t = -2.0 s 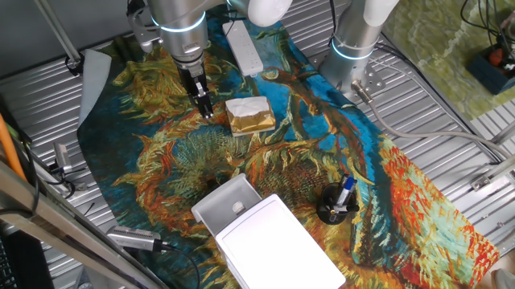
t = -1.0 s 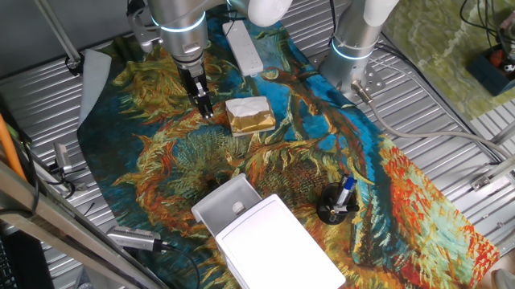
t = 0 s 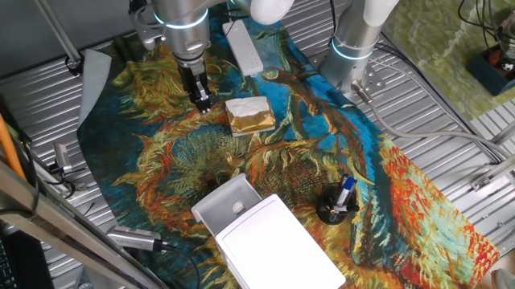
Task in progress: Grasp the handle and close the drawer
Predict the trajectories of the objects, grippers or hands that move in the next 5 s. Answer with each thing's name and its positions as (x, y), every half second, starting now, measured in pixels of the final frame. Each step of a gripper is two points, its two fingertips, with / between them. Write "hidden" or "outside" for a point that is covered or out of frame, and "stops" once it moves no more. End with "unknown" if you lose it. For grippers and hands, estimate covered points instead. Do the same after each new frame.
gripper: (204, 114)/(195, 99) (201, 109)/(198, 105) (199, 107)/(199, 107) (200, 107)/(200, 107) (201, 106)/(201, 106) (200, 107)/(200, 107) (190, 115)/(190, 115) (174, 130)/(174, 130) (173, 146)/(173, 146) (183, 155)/(183, 155) (187, 160)/(187, 160)

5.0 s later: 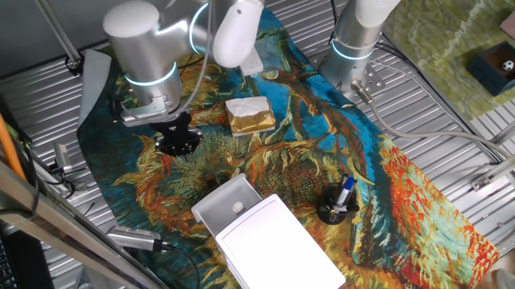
gripper: (187, 160)/(187, 160) (188, 159)/(188, 159) (188, 159)/(188, 159) (188, 159)/(188, 159) (188, 158)/(188, 158) (188, 158)/(188, 158) (190, 164)/(188, 165) (202, 176)/(196, 180) (206, 179)/(199, 183) (212, 178)/(199, 185) (215, 179)/(204, 186)

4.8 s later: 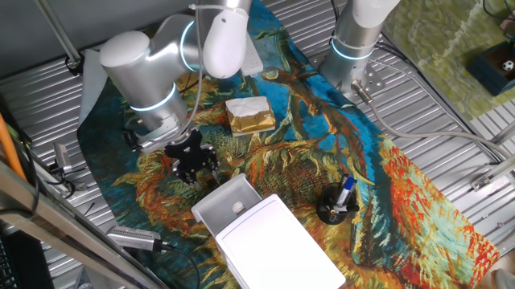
gray plastic drawer: (240, 220) (240, 220) (240, 220) (240, 220) (240, 220) (240, 220) (240, 220) (240, 220) (241, 222) (245, 226) (248, 230)
gripper: (214, 178)/(202, 186) (214, 181)/(207, 185) (213, 181)/(209, 184) (217, 178)/(203, 187) (218, 178)/(200, 189) (219, 178)/(201, 189) (222, 178)/(204, 189) (220, 182)/(206, 189) (219, 186)/(212, 189) (223, 189)/(216, 193) (227, 192)/(220, 196)

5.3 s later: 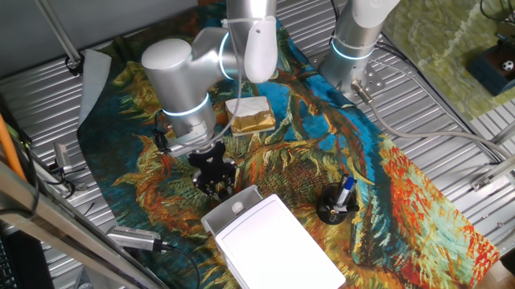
gray plastic drawer: (250, 232) (253, 236) (257, 239) (260, 244) (262, 246) stops
gripper: (228, 195)/(221, 198) (231, 198)/(224, 201) (234, 201)/(227, 204) (238, 206)/(231, 209) (241, 209)/(234, 212) (242, 211)/(234, 214) (242, 210)/(235, 213) (243, 210)/(233, 214) (248, 203)/(224, 214) (246, 197)/(222, 208) (245, 199)/(226, 209)

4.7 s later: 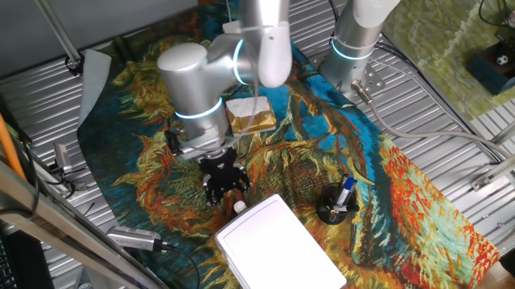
gripper: (244, 200)/(224, 209) (245, 199)/(226, 209) (242, 203)/(229, 209) (243, 203)/(230, 209) (241, 207)/(234, 210) (242, 210)/(235, 213) (242, 211)/(235, 214) (240, 211)/(238, 213) (242, 210)/(235, 213) (242, 210)/(236, 212) (239, 209)/(239, 209)

